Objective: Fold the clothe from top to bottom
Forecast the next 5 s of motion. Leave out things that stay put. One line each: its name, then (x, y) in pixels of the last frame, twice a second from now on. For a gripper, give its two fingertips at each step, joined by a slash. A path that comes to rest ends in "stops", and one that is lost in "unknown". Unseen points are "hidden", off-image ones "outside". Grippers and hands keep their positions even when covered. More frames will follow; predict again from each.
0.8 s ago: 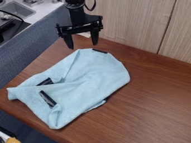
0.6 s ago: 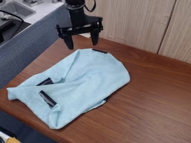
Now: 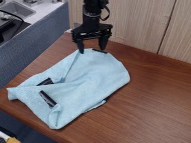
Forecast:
light blue cloth: (72, 84) (72, 84) (73, 84) (76, 82) (84, 78) (82, 80) (80, 81) (76, 84) (71, 87) stops
black robot gripper: (82, 53)/(103, 50) (101, 58)/(118, 53) (108, 59)/(119, 56) (112, 59)/(117, 56) (121, 52)/(125, 50) (107, 55)/(111, 53) (93, 59)/(98, 56) (79, 72)/(84, 69) (64, 91)/(70, 90) (60, 83)/(72, 80) (56, 75)/(75, 70)

